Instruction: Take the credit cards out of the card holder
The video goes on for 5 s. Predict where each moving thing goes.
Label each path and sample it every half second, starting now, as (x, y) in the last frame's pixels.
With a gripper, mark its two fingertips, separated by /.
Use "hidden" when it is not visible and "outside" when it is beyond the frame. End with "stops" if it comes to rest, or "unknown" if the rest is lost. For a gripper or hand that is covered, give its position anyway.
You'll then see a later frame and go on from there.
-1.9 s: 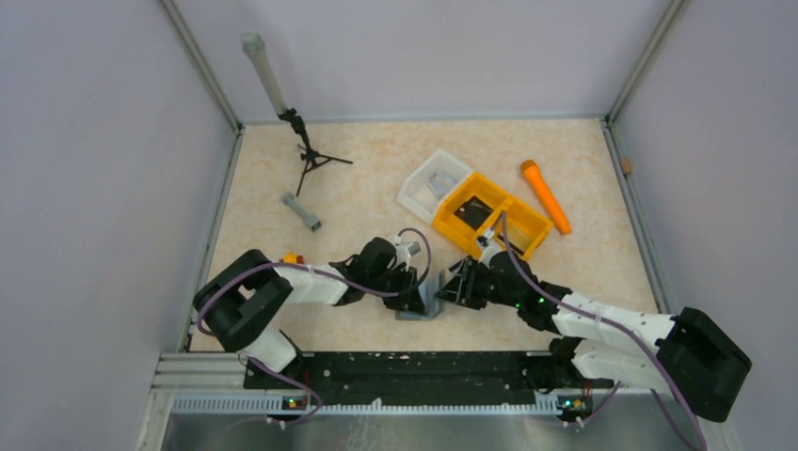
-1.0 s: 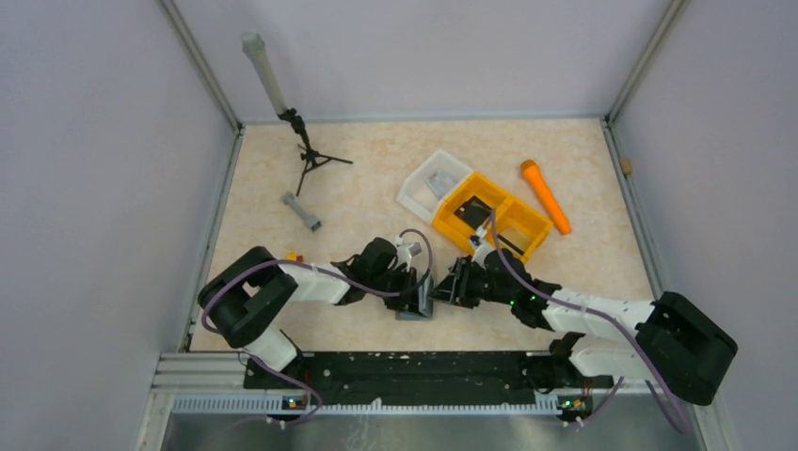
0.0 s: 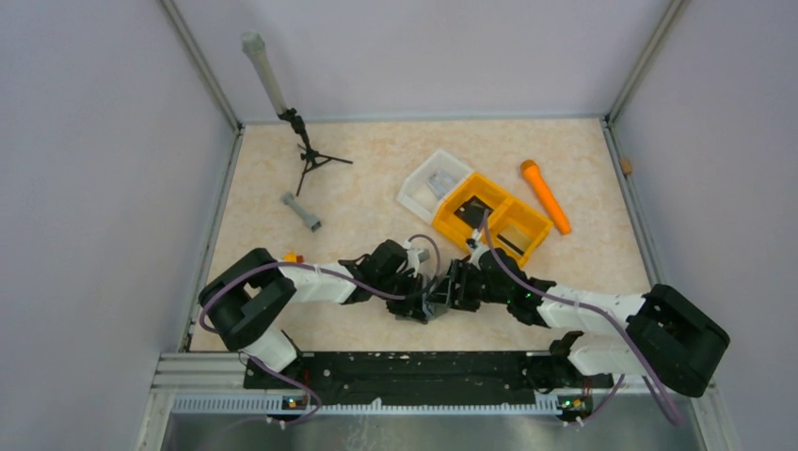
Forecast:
grey card holder: (419, 300) (418, 300) (417, 300) (415, 300) (415, 303) (414, 304) (411, 302) (415, 295) (421, 279) (416, 277) (413, 277)
gold credit card: hidden hidden hidden hidden hidden hidden hidden (426, 290) (431, 275) (426, 273) (423, 272)
robot's left gripper: (426, 321)/(427, 321) (427, 322)/(428, 322) (428, 322)/(429, 322) (428, 322)/(429, 322) (429, 323)/(430, 323) (429, 323)/(430, 323) (422, 322)/(424, 322) (371, 292)/(398, 292) (362, 288)/(381, 282) (377, 277)/(387, 272) (389, 277)/(391, 276)
robot's right gripper: (426, 299)/(439, 303) (421, 297)/(439, 301) (425, 301)/(436, 304) (428, 300)/(434, 301) (423, 299)/(430, 301) (423, 299)/(431, 301) (432, 300)/(432, 301) (436, 296)/(436, 296) (446, 282)/(446, 282) (442, 278)/(442, 278) (439, 278)/(439, 278)

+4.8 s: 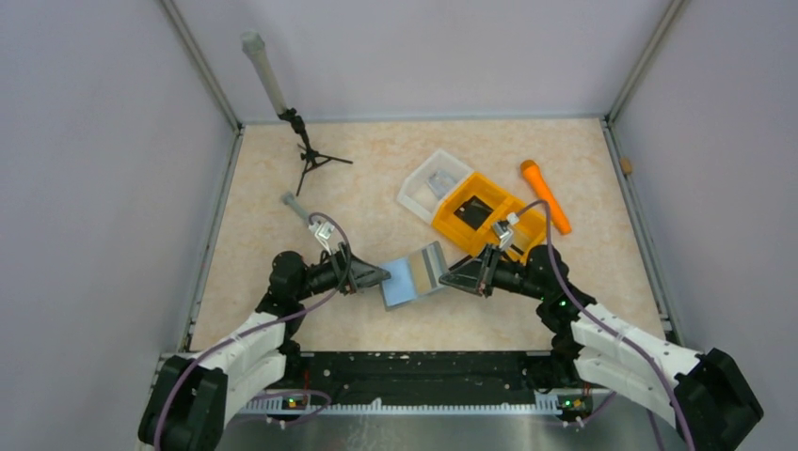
grey card holder: (414, 277) (412, 277) (410, 277) (409, 278) (411, 284) (416, 296) (421, 308) stops
robot's left gripper: (384, 277)/(390, 273) (392, 276)/(392, 276) (393, 275)/(393, 275) (393, 276)/(393, 276) (395, 279)/(395, 279) (399, 286)/(399, 286) (404, 299)/(404, 299) (407, 306)/(407, 306) stops
robot's right gripper: (441, 277)/(441, 277) (436, 278)/(436, 278) (433, 277)/(434, 278) (433, 279)/(433, 279) (430, 282)/(430, 282) (431, 287)/(432, 287) (440, 303)/(440, 303) (442, 295)/(458, 295) (415, 300)/(439, 297) (405, 304)/(424, 301) (403, 310)/(421, 307)

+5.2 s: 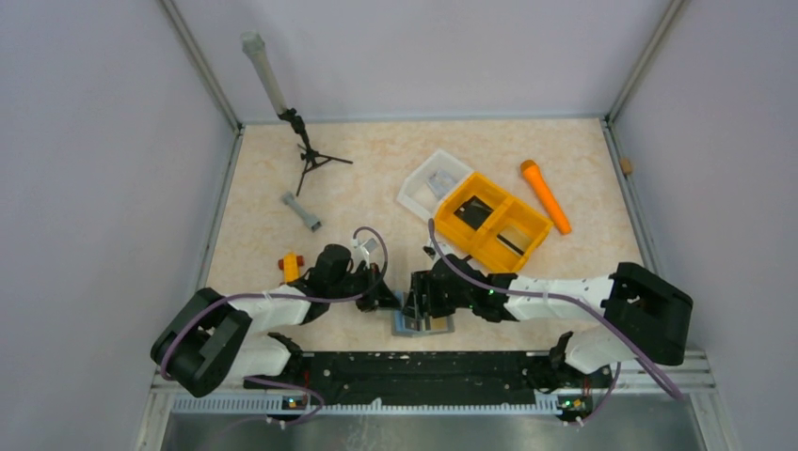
grey card holder: (423, 314) (423, 314) (423, 314) (423, 314) (423, 314) (420, 315) (419, 315) (419, 315) (422, 309) (425, 301) (425, 291)
gold credit card: hidden hidden hidden (421, 313) (429, 313) (429, 314) (427, 314) (425, 313) (427, 308) (428, 300) (426, 290)
robot's left gripper: (403, 306)/(403, 306) (403, 306)/(403, 306) (403, 306)/(403, 306) (403, 305)/(403, 305) (403, 306)/(403, 306) (398, 307)/(406, 304) (392, 304)/(402, 299) (398, 308)/(398, 308) (402, 300)/(402, 300) (406, 293)/(406, 293) (407, 284)/(407, 284)
robot's right gripper: (403, 312)/(421, 309) (399, 311)/(415, 308) (407, 313)/(421, 310) (416, 309)/(430, 305) (443, 305)/(459, 301) (429, 311)/(432, 311) (420, 312)/(421, 312) (420, 310)/(421, 310) (426, 303)/(440, 305) (418, 300)/(429, 303) (412, 299)/(421, 302)

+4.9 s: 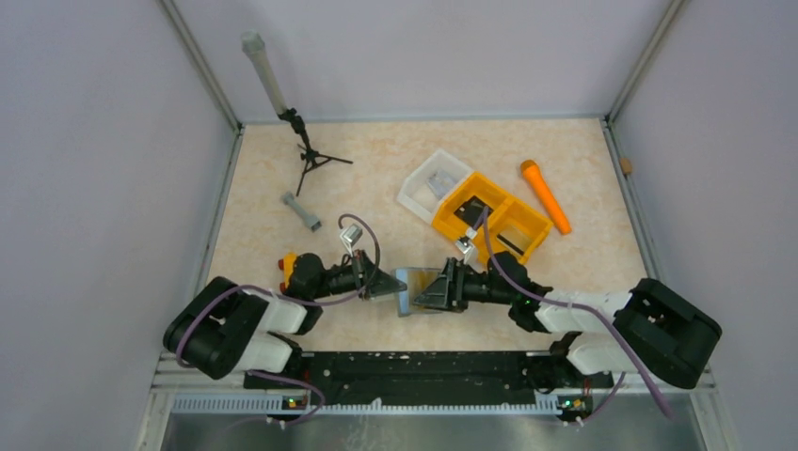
grey card holder: (425, 292) (425, 288) (423, 279) (424, 277) (424, 278) (420, 287) (416, 292) (413, 297) (414, 302) stops
gold credit card: (426, 290) (426, 287) (425, 278) (423, 275) (426, 275) (433, 279) (448, 269) (467, 244) (493, 226) (508, 229) (510, 233)
robot's left gripper: (406, 285)/(406, 285) (407, 283)/(407, 283) (403, 274)/(403, 274) (401, 274)/(401, 274) (399, 276)/(399, 276) (399, 282)/(399, 282) (398, 286)/(398, 286) (396, 295)/(396, 295) stops
robot's right gripper: (413, 299)/(421, 303) (418, 297)/(422, 301) (420, 286)/(421, 288) (424, 279)/(424, 279) (434, 276)/(434, 276) (445, 279)/(445, 279) (449, 271)/(449, 271) (475, 238)/(475, 238) (500, 227)/(500, 227) (514, 228)/(514, 228) (511, 234)/(511, 234)

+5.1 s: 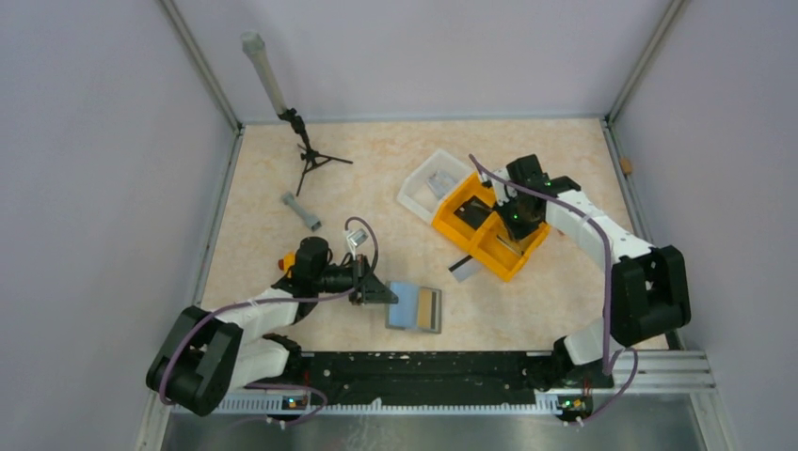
grey card holder: (413, 306) (413, 306) (411, 303) (402, 283) (395, 269) (398, 268) (398, 268) (396, 268) (393, 268) stops
robot's left gripper: (398, 298)/(398, 298) (398, 298)/(398, 298) (396, 294)/(396, 294) (381, 277)/(381, 277) (373, 270)/(373, 270) (374, 268)/(374, 268) (375, 267)/(375, 267) (373, 268)/(373, 268) (357, 260)/(368, 256) (356, 261)/(370, 254) (323, 257)/(347, 248)
robot's right gripper: (512, 238)/(512, 238) (509, 245)/(517, 240) (511, 213)/(530, 204) (518, 214)/(528, 213) (508, 240)/(508, 240) (512, 244)/(512, 244) (517, 247)/(517, 247) (519, 220)/(519, 220) (568, 219)/(568, 219) (554, 216)/(554, 216) (538, 228)/(538, 228)

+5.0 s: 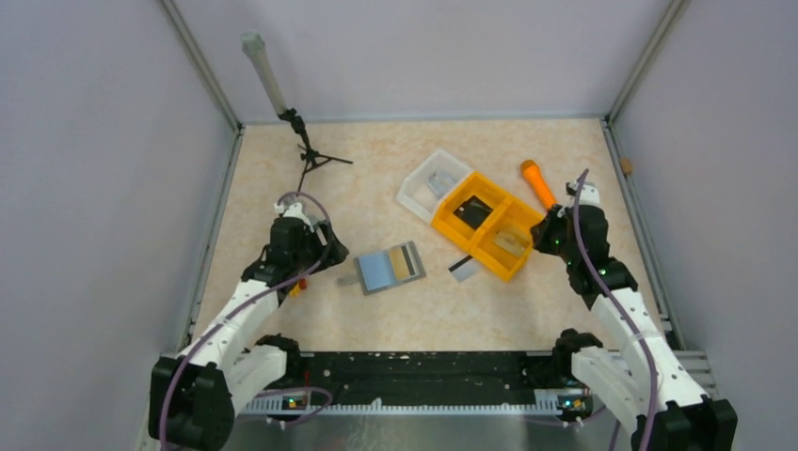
robot's left gripper: (323, 260)/(346, 251) (337, 278)/(353, 270) (351, 279)/(351, 279) (363, 264)/(363, 264) (398, 252)/(398, 252) (413, 257)/(413, 257) (407, 256)/(419, 250) (339, 228)/(369, 222) (283, 234)/(318, 225) (268, 225)/(300, 216) (275, 223)/(308, 217)
robot's right gripper: (533, 229)/(533, 229) (452, 269)/(452, 269) (432, 259)/(432, 259) (419, 265)/(419, 265) (412, 265)/(412, 265) (429, 256)/(429, 256) (448, 244)/(449, 244) (534, 217)/(557, 223) (556, 230)/(592, 243) (555, 228)/(589, 238) (549, 217)/(581, 224)

